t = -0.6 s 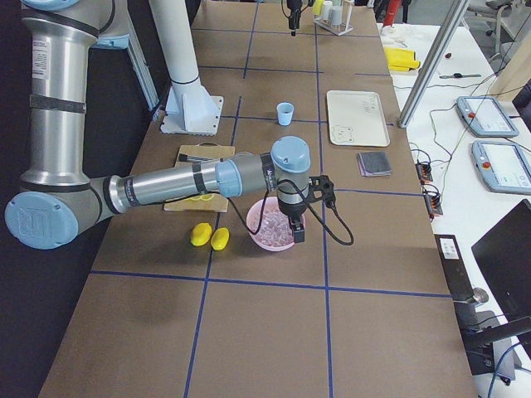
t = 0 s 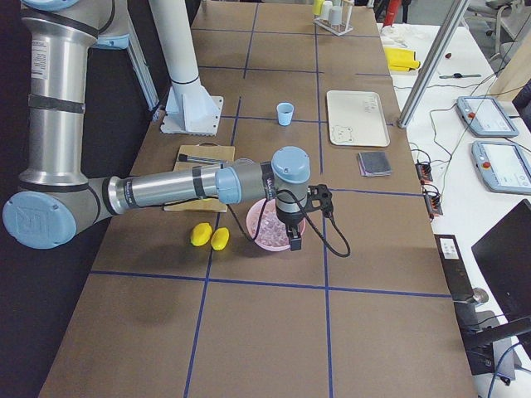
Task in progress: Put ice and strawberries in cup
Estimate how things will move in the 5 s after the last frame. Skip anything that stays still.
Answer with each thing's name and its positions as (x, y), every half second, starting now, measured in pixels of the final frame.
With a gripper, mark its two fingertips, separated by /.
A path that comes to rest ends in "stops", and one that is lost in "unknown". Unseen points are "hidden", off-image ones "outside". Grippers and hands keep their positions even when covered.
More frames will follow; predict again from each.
robot's right gripper: (288, 221)/(293, 247) (283, 221)/(288, 247) (280, 223)/(285, 250) (274, 229)/(279, 256) (270, 233)/(276, 259) (270, 230)/(277, 256) (270, 228)/(276, 254) (268, 236)/(273, 263) (268, 240)/(274, 266) (268, 241)/(273, 267) (267, 243)/(272, 270)

